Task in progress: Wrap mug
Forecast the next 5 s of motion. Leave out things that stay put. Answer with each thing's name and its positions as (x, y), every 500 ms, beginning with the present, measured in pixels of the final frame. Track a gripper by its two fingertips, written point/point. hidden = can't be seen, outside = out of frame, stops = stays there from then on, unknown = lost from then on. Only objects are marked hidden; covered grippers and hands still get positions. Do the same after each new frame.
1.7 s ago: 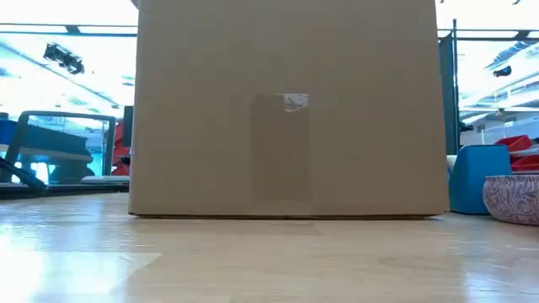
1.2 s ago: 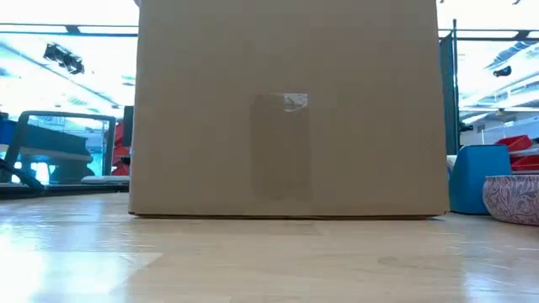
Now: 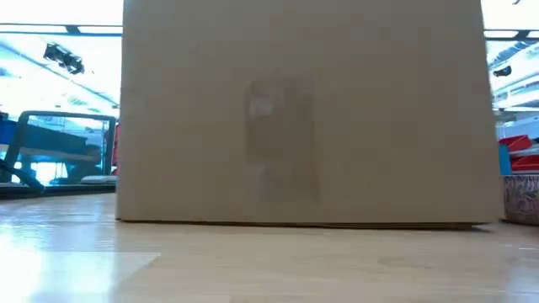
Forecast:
cardboard box: (307, 101) (296, 100) (291, 100) (291, 100) (299, 100) (300, 100) (307, 102) (311, 103) (300, 102) stops
left gripper: outside outside outside outside outside outside outside outside outside (160, 59)/(170, 44) (159, 98)/(172, 83)
right gripper: outside outside outside outside outside outside outside outside outside (456, 62)/(440, 45) (440, 89)/(425, 72)

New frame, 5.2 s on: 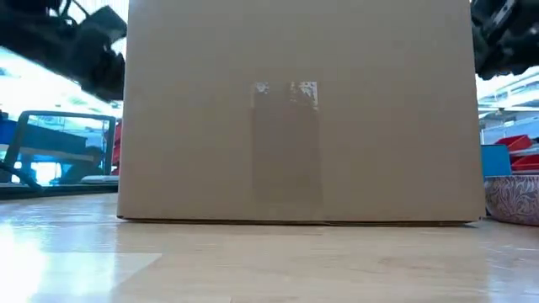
left gripper: (158, 125)/(173, 109) (153, 138)/(170, 123) (162, 134)/(177, 118) (170, 129)/(183, 113) (179, 125)/(190, 108) stops
right gripper: (430, 106)/(416, 89) (417, 105)/(406, 88) (417, 111)/(406, 94) (417, 116)/(406, 100) (417, 122)/(406, 105) stops

